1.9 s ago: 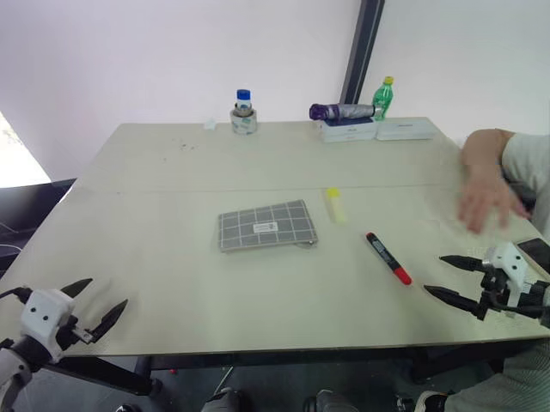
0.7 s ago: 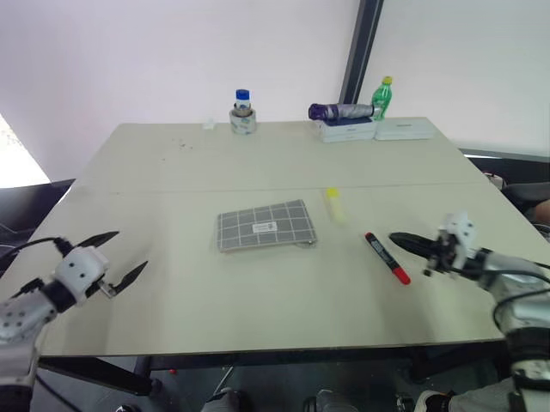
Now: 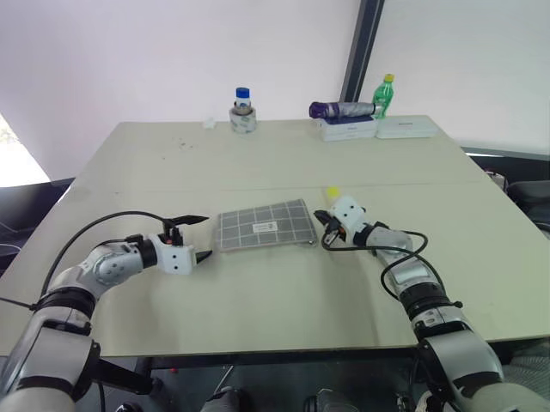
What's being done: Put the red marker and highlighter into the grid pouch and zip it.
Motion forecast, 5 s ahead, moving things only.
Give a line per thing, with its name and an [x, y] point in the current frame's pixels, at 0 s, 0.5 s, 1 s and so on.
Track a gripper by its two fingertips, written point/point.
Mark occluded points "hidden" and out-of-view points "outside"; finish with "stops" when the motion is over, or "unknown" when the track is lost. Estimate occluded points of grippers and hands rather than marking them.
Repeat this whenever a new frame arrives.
gray grid pouch: [267, 227] [265, 227] [263, 226] [259, 226] [255, 215] [256, 208] [250, 217] [256, 228] [253, 228] [246, 225] [239, 221]
left gripper: [209, 218]/[212, 251] [222, 213]/[223, 247] [233, 227]/[231, 236] [231, 230]/[227, 237] [226, 222]/[223, 231] [226, 217]/[223, 227] [223, 228]/[221, 238] [229, 235]/[227, 244] [225, 235]/[224, 244] [219, 234]/[218, 243] [212, 233]/[212, 242]
right gripper: [316, 211]/[314, 214] [308, 215]/[306, 217] [306, 215]/[304, 217] [315, 190]/[299, 208] [309, 210]/[286, 223] [300, 211]/[277, 218] [282, 221]/[274, 224] [245, 247]/[241, 250] [272, 244]/[261, 253] [316, 233]/[297, 249] [363, 236]/[335, 250]

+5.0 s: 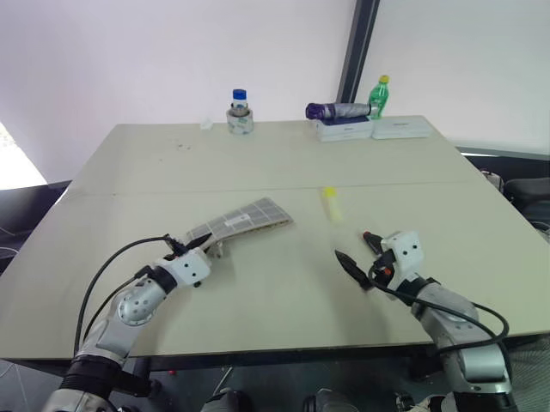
gray grid pouch: [239, 221] [242, 221] [242, 222] [244, 220] [249, 215] [253, 220] [256, 225] [269, 236] [268, 230] [266, 230] [263, 230]
yellow highlighter: [335, 205] [335, 205] [335, 205] [304, 223] [288, 238] [287, 240] [289, 240] [280, 244] [278, 236] stops
left gripper: [212, 233]/[212, 242] [216, 230]/[216, 240] [215, 232]/[215, 241] [218, 230]/[218, 239] [223, 227]/[222, 237] [228, 229]/[227, 239] [229, 233]/[228, 241] [246, 239]/[242, 246] [242, 238]/[239, 245] [238, 236]/[236, 244] [235, 233]/[234, 242]
right gripper: [363, 236]/[335, 250] [350, 209]/[330, 215] [342, 209]/[329, 211] [320, 227]/[308, 236] [303, 239]/[295, 251] [305, 239]/[297, 253] [307, 239]/[299, 252] [286, 238]/[283, 251] [281, 230]/[275, 269] [343, 238]/[324, 265] [405, 246]/[372, 262]

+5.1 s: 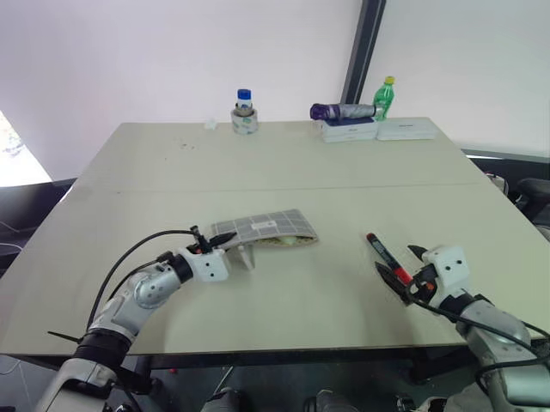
gray grid pouch: [265, 230] [267, 230] [269, 230] [276, 229] [265, 233] [261, 237] [258, 240] [258, 239] [269, 239] [283, 239] [290, 241]
red and black marker: [388, 258] [358, 258] [308, 257] [298, 245] [278, 246] [268, 249] [266, 249] [263, 245] hidden hidden hidden
left gripper: [237, 233]/[235, 241] [240, 234]/[238, 243] [242, 233]/[240, 242] [249, 233]/[246, 243] [253, 245]/[249, 253] [244, 251]/[241, 258] [241, 257]/[237, 264] [242, 258]/[238, 266] [249, 254]/[246, 261] [259, 248]/[256, 255] [266, 247]/[262, 254]
right gripper: [407, 245]/[375, 262] [377, 261]/[356, 272] [321, 262]/[315, 271] [304, 241]/[301, 251] [281, 243]/[279, 249] [273, 245]/[272, 251] [272, 246]/[270, 251] [290, 227]/[286, 268] [288, 242]/[279, 273] [277, 257]/[258, 275] [265, 261]/[256, 269]

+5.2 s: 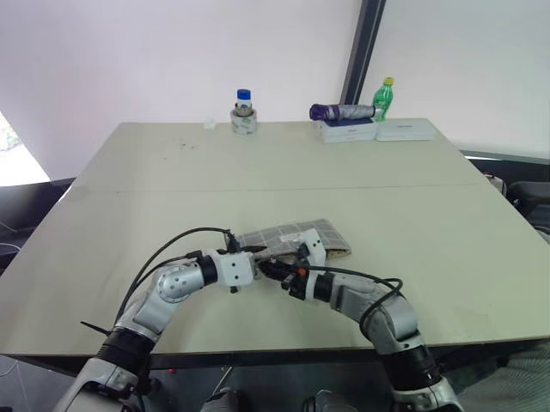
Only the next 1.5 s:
gray grid pouch: [293, 242] [288, 243] [282, 244] [278, 245]
left gripper: [268, 247]/[264, 254] [245, 239]/[247, 252] [217, 228]/[227, 249] [187, 227]/[205, 251]
right gripper: [260, 262]/[257, 265] [299, 258]/[291, 267] [337, 250]/[325, 267] [366, 238]/[351, 260]

